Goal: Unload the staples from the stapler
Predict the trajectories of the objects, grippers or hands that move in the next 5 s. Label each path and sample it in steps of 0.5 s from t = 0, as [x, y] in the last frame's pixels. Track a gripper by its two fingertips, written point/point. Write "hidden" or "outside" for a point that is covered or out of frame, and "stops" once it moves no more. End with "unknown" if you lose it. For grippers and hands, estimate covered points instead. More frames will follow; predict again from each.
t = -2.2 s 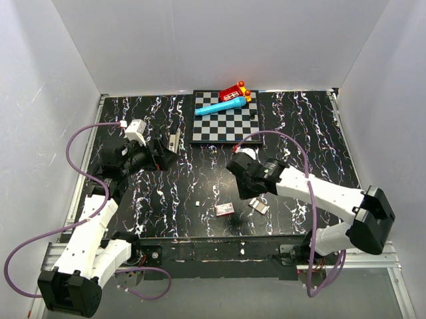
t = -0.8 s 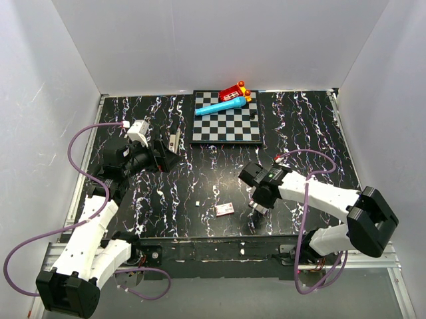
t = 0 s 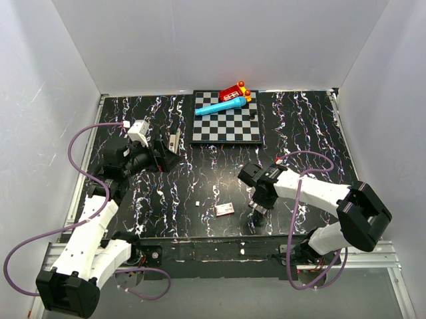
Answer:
staple box inner tray: [259, 207] [259, 207] [259, 207] [259, 207] [259, 206] [256, 205] [251, 202] [242, 197] stops
robot's right gripper: [262, 204]/[265, 205] [261, 203]/[265, 206] [262, 200]/[266, 202] [273, 217]/[273, 217] [272, 216]/[272, 216] [271, 210]/[271, 210] [261, 201]/[261, 201] [249, 185]/[249, 185] [230, 172]/[234, 172] [201, 196]/[212, 195] [190, 198]/[202, 197]

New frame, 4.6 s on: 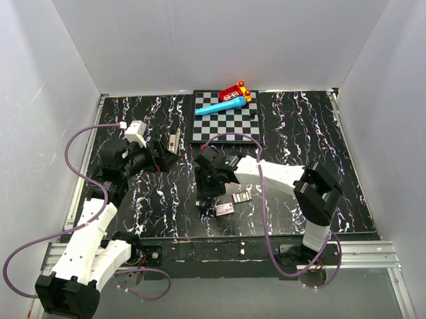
robot's left gripper: [160, 155]/[179, 156] [153, 156]/[174, 155] [151, 155]/[171, 154] [151, 155]/[171, 154] [151, 155]/[171, 154] [151, 155]/[171, 154] [151, 156]/[172, 154] [152, 156]/[173, 154] stops
robot's right gripper: [198, 197]/[210, 196] [193, 202]/[205, 201] [194, 203]/[206, 203] [193, 203]/[203, 204] [194, 205]/[201, 205] [197, 205]/[199, 205] [201, 200]/[203, 200] [228, 198]/[230, 198] [244, 198]/[246, 198] stops

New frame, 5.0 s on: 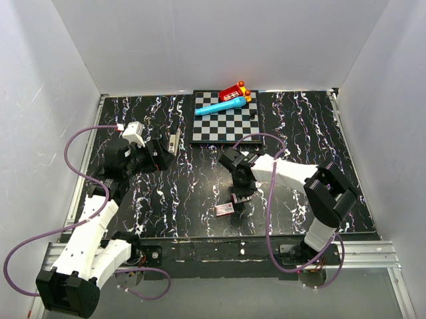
robot's left gripper: [154, 158]/[175, 156] [155, 158]/[175, 156] [155, 158]/[175, 156] [155, 158]/[175, 156] [156, 158]/[175, 156] [162, 161]/[181, 160] [182, 172]/[198, 175] [183, 181]/[198, 182] [184, 183]/[199, 184] [187, 190]/[201, 191] [191, 199]/[204, 200]
robot's right gripper: [242, 197]/[244, 196] [242, 197]/[244, 196] [243, 196]/[245, 196] [242, 197]/[245, 197] [241, 196]/[247, 196] [250, 192]/[255, 191] [252, 195]/[257, 195] [250, 195]/[254, 195] [249, 194]/[253, 194] stops

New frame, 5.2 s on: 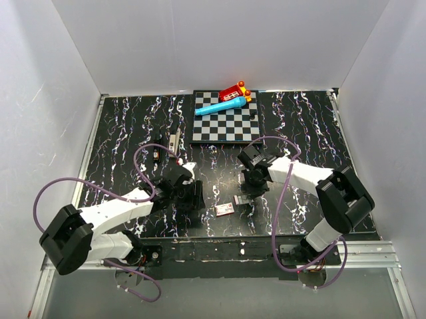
staple box inner tray: [244, 199] [244, 202] [244, 204] [243, 206] [241, 205] [241, 205] [243, 207] [246, 209] stops
red and white staple box sleeve: [224, 209] [224, 209] [224, 209] [224, 209] [224, 208] [225, 208] [226, 209] [229, 211] [230, 213] stops
small silver staple strip: [245, 199] [245, 201] [245, 204] [244, 205] [242, 205] [243, 205] [245, 206] [247, 208] stops
robot's left gripper: [193, 204]/[204, 205] [202, 211]/[202, 211] [208, 213]/[209, 213] [211, 212]/[212, 212] [214, 211]/[215, 211] [215, 211]/[216, 211] [215, 211]/[216, 211] [216, 211]/[216, 211] [216, 211]/[216, 211] [219, 219]/[219, 219] [222, 219]/[222, 220]
robot's right gripper: [252, 197]/[252, 197] [254, 201]/[254, 201] [253, 203]/[253, 203] [251, 203]/[251, 203] [248, 204]/[248, 204] [246, 204]/[246, 204] [249, 206]/[249, 206] [253, 207]/[253, 207] stops

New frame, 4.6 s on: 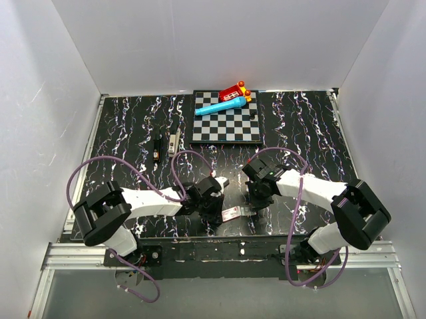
staple box inner tray: [248, 211] [248, 211] [249, 214] [249, 217] [249, 219] [248, 220] [245, 219] [241, 217] [236, 215] [227, 213] [225, 213]
small silver staple strip: [249, 210] [250, 211] [250, 213] [250, 216] [250, 218] [249, 219] [246, 218] [243, 216] [240, 215] hidden hidden
robot's left gripper: [221, 220]/[221, 221] [222, 219]/[222, 219] [222, 219]/[222, 219] [222, 219]/[222, 219] [220, 214]/[220, 214] [219, 214]/[219, 214] [213, 214]/[213, 214] stops
robot's right gripper: [254, 209]/[254, 209] [255, 210]/[255, 210] [257, 215]/[257, 215] [256, 217]/[256, 217] [255, 219]/[255, 219] [256, 219]/[256, 219] [252, 216]/[252, 216] [249, 217]/[249, 217] [244, 215]/[244, 215] [233, 212]/[233, 212] [232, 211]/[232, 211]

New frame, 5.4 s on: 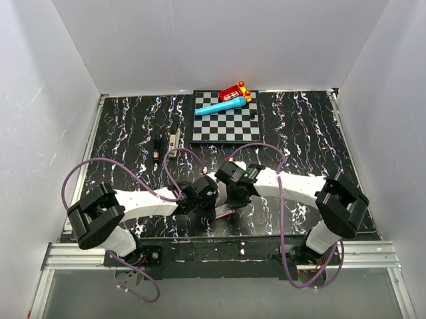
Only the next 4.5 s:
robot's left gripper: [214, 214]/[214, 215] [214, 215]/[214, 215] [214, 214]/[214, 215] [214, 214]/[214, 215] [214, 214]/[214, 214] [213, 214]/[213, 215] [209, 213]/[209, 214] [194, 201]/[207, 205] [184, 179]/[208, 187] [177, 157]/[204, 165]
robot's right gripper: [232, 207]/[235, 207] [234, 205]/[239, 205] [242, 205]/[242, 205] [238, 208]/[238, 208] [233, 211]/[233, 211] [231, 212]/[231, 212] [237, 206]/[237, 206] [243, 192]/[253, 192] [250, 172]/[267, 171] [261, 160]/[285, 158]

